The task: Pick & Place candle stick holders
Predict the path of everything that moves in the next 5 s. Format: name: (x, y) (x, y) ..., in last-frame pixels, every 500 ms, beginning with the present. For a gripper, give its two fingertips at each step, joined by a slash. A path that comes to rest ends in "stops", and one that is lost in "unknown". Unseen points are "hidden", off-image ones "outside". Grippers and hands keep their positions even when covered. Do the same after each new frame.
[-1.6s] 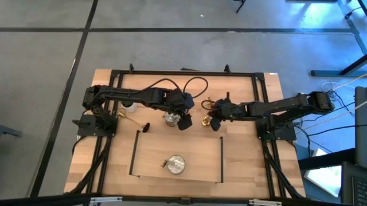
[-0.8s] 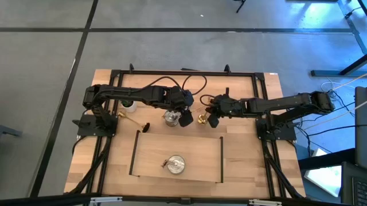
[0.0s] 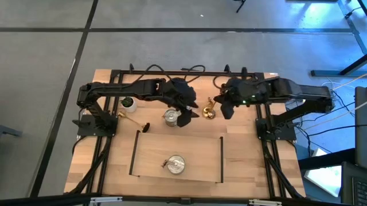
shiny gold candlestick holder: (216, 103) (214, 116) (209, 118) (209, 117) (207, 116) (205, 117) (199, 110) (210, 120) (209, 138) (216, 151) (218, 163)
robot's left gripper: (199, 108)/(199, 116) (206, 113)/(203, 121) (209, 117)/(206, 125) (212, 118)/(211, 125) (211, 121)/(211, 123) (208, 122)/(208, 123) (202, 114)/(202, 115) (214, 122)/(214, 123) (213, 139)/(213, 140) (223, 156)/(223, 157) (218, 165)/(219, 166)
robot's right gripper: (214, 99)/(214, 99) (214, 113)/(214, 112) (208, 116)/(208, 116) (208, 114)/(208, 114) (209, 114)/(209, 114) (208, 123)/(211, 118) (214, 142)/(215, 137) (226, 146)/(228, 140) (233, 163)/(234, 158) (234, 163)/(235, 157) (238, 174)/(238, 161)

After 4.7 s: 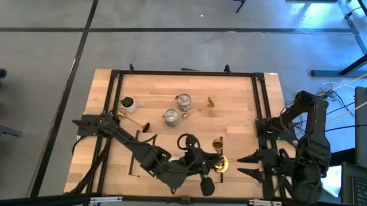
shiny gold candlestick holder: (219, 156) (218, 168) (217, 179) (214, 181) (216, 179) (215, 178) (215, 175) (214, 173) (208, 180) (206, 174) (206, 167)
robot's left gripper: (222, 157)/(222, 157) (221, 174)/(222, 174) (220, 179)/(220, 179) (218, 180)/(218, 181) (219, 179)/(219, 180) (219, 177)/(219, 178) (216, 181)/(218, 184) (202, 171)/(206, 179) (190, 150)/(195, 158) (189, 142)/(195, 149) (184, 121)/(191, 127)
robot's right gripper: (237, 169)/(237, 161) (237, 180)/(236, 167) (223, 186)/(223, 173) (214, 182)/(215, 169) (211, 182)/(211, 173) (211, 177)/(211, 175) (211, 177)/(211, 176) (211, 174)/(211, 173) (204, 181)/(204, 181) (197, 174)/(197, 174) (202, 165)/(202, 165)

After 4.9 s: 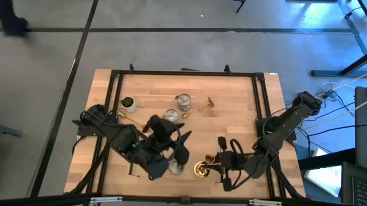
robot's left gripper: (185, 124)/(191, 131) (184, 117)/(191, 124) (184, 117)/(191, 123) (184, 117)/(191, 124) (184, 117)/(191, 124) (184, 117)/(191, 124) (184, 117)/(191, 124) (184, 117)/(191, 124) (187, 109)/(193, 116) (174, 85)/(180, 91) (175, 69)/(177, 75)
robot's right gripper: (202, 165)/(202, 165) (204, 168)/(204, 167) (204, 172)/(204, 171) (204, 171)/(204, 170) (203, 172)/(203, 171) (203, 173)/(203, 168) (205, 174)/(205, 164) (212, 176)/(213, 165) (223, 168)/(223, 158) (220, 142)/(223, 134) (213, 108)/(215, 102)

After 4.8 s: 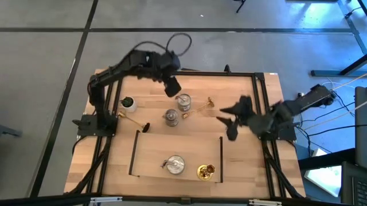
robot's left gripper: (171, 74)/(175, 81) (179, 69)/(180, 75) (180, 73)/(180, 80) (181, 81)/(181, 88) (186, 93)/(187, 101) (187, 90)/(188, 102) (188, 89)/(189, 102) (189, 90)/(187, 103) (189, 97)/(188, 108) (186, 96)/(188, 108) (185, 98)/(189, 110)
robot's right gripper: (217, 117)/(220, 111) (207, 103)/(208, 98) (207, 95)/(206, 91) (212, 101)/(210, 97) (217, 105)/(213, 101) (217, 106)/(213, 102) stops

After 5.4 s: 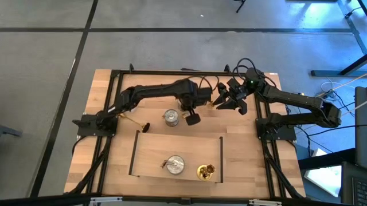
robot's left gripper: (187, 107)/(192, 120) (185, 109)/(191, 123) (179, 116)/(187, 128) (174, 99)/(178, 111) (180, 92)/(180, 105) (186, 95)/(183, 108) (189, 98)/(184, 111) (188, 99)/(181, 111) (188, 99)/(184, 112) (189, 98)/(186, 111) (187, 93)/(186, 107)

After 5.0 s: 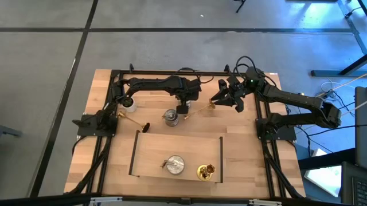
robot's left gripper: (187, 93)/(186, 107) (186, 96)/(185, 109) (185, 99)/(184, 111) (185, 98)/(185, 110) (180, 99)/(183, 111) (184, 98)/(188, 110) (184, 99)/(187, 111) (184, 100)/(187, 112) (183, 101)/(186, 111) (188, 95)/(190, 106) (193, 107)/(192, 120)

